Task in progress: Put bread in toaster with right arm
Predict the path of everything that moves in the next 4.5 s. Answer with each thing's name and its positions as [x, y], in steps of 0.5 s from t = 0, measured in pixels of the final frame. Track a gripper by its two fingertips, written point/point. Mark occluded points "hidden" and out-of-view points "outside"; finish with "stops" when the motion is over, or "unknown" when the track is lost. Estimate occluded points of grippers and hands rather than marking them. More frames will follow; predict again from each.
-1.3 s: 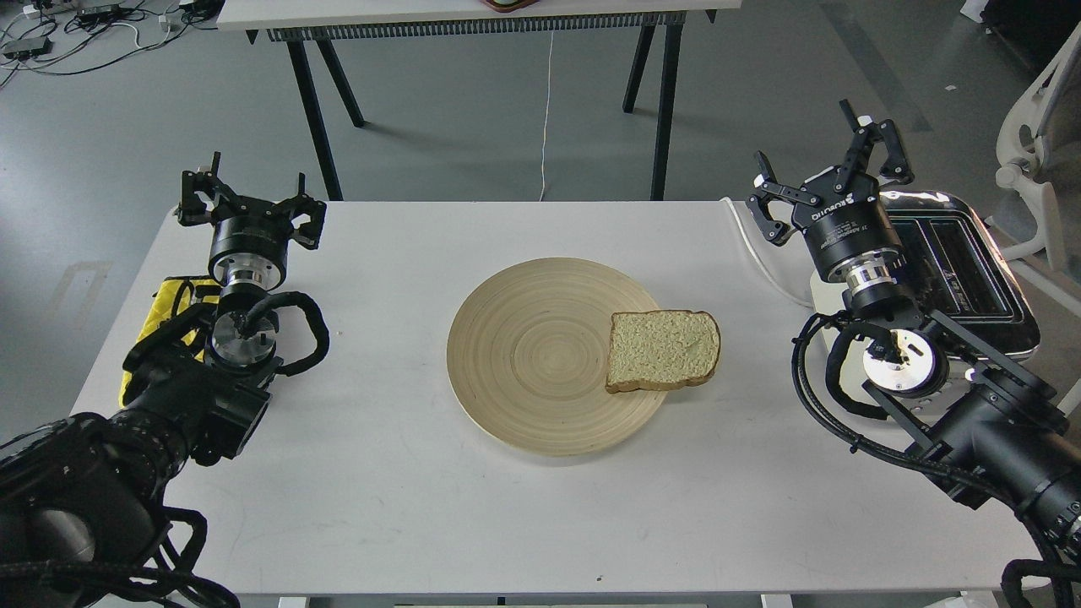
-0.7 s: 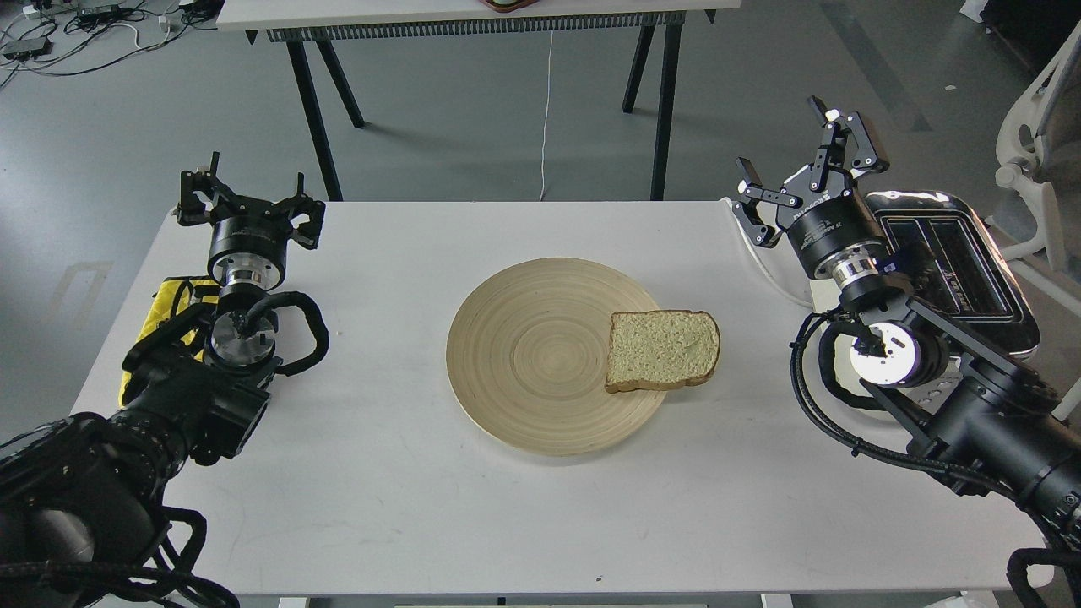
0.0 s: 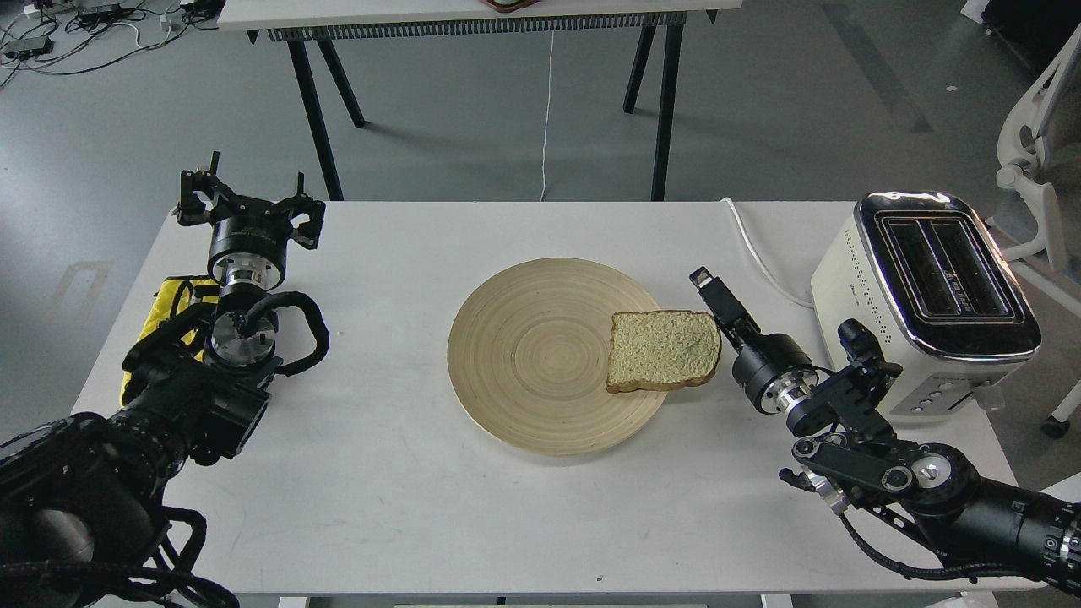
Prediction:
slice of bread: [662, 350] [654, 351] [654, 342] [757, 194] [950, 109] [991, 184] [970, 239] [947, 260] [919, 265] [919, 265]
robot's right gripper: [694, 280]/[718, 316] [673, 327]/[687, 348] [675, 334]/[675, 334] [769, 176]/[769, 176] [1052, 49]/[1052, 49] [1009, 181]/[1010, 181] [987, 214]/[988, 214] [930, 243]/[981, 254] [947, 95]/[987, 124] [820, 35]/[770, 112]

